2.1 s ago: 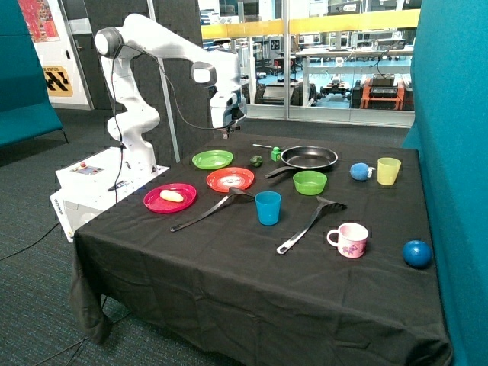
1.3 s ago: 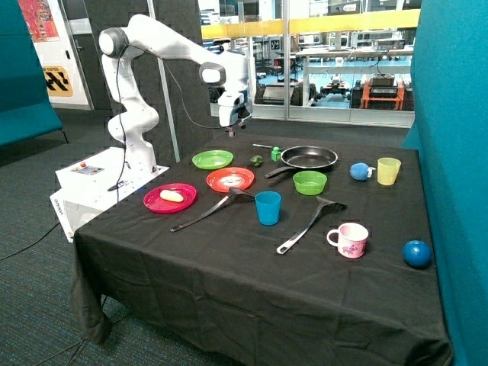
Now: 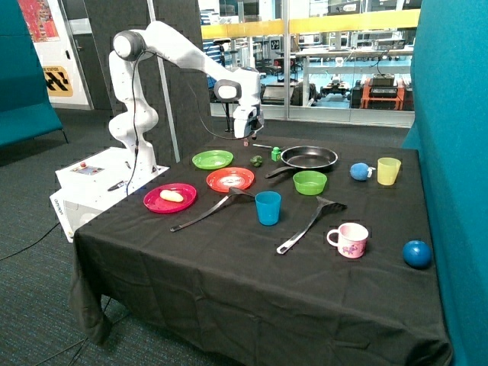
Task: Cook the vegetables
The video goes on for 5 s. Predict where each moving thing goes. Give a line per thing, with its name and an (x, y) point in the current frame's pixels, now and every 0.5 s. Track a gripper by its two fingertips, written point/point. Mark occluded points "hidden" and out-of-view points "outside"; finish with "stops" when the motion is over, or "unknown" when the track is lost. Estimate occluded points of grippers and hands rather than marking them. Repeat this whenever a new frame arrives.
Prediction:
gripper: (249, 146)/(255, 141) (251, 151)/(258, 146) (250, 156)/(258, 151) (249, 160)/(256, 155) (249, 162)/(255, 156) (250, 162)/(256, 156) (253, 162)/(260, 156) (254, 163)/(260, 157) stops

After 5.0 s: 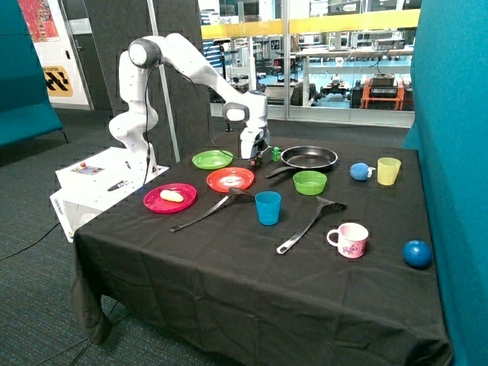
dark green toy vegetable: (256, 161) (257, 159) (258, 152) (264, 143) (275, 140) (287, 141) (294, 147) (296, 151) (297, 153) stops
gripper: (256, 164)/(260, 160) (256, 164)/(260, 160) (257, 155)/(260, 151) (264, 145)/(266, 142) (277, 141)/(279, 138) (290, 142)/(291, 139) (295, 148)/(296, 145) (298, 152)/(299, 149) stops

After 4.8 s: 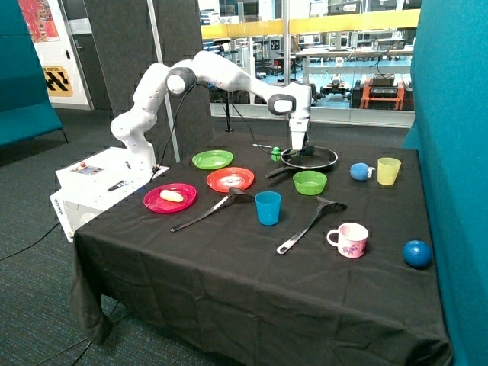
gripper: (299, 155)/(300, 151) (299, 156)/(300, 152) (297, 157)/(297, 153) (295, 157)/(296, 151) (291, 152)/(293, 145) (279, 143)/(281, 137) (262, 138)/(265, 133) (238, 136)/(242, 131) (225, 138)/(230, 133) (212, 142)/(218, 137) (200, 150)/(207, 146)

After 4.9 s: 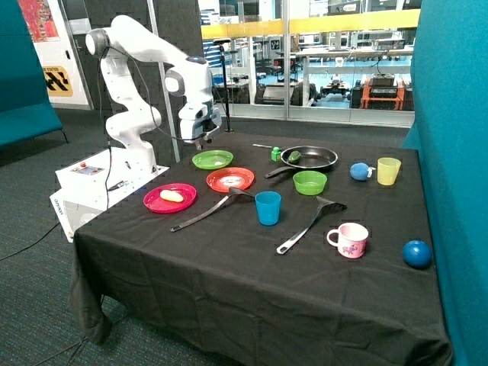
gripper: (202, 148)/(209, 144) (191, 157)/(199, 151) (180, 163)/(189, 157) (168, 171)/(178, 165) (163, 181)/(174, 175) (163, 188)/(175, 180) (163, 192)/(174, 185) (164, 195)/(174, 188) (164, 197)/(174, 191) (164, 200)/(174, 194) (167, 200)/(174, 196)

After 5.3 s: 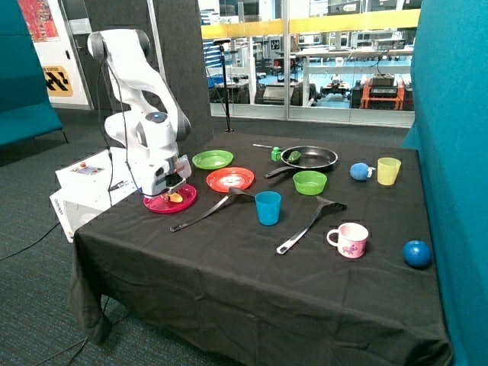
yellow toy corn: (171, 197) (174, 193) (181, 183) (197, 171) (212, 160) (227, 154) (243, 150) (258, 148) (272, 149) (284, 151) (291, 154)
gripper: (169, 200)/(174, 196) (171, 197)/(177, 194) (180, 186)/(185, 182) (196, 173)/(199, 169) (211, 163)/(213, 160) (228, 157)/(228, 154) (244, 152)/(244, 149) (260, 151)/(259, 148) (274, 151)/(274, 148) (286, 153)/(285, 150) (294, 156)/(293, 153)

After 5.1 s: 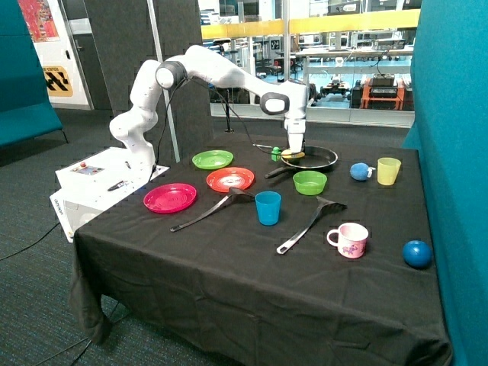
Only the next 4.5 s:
yellow toy corn: (293, 155) (297, 157) (300, 158) (301, 160) (301, 162) stops
gripper: (295, 157)/(294, 154) (300, 159)/(300, 156) (303, 160)/(303, 157) (303, 162)/(303, 159) (303, 163)/(303, 160) (303, 162)/(302, 159) (301, 158)/(300, 155) (291, 152)/(290, 149) (280, 147)/(280, 144) (273, 146)/(272, 142)

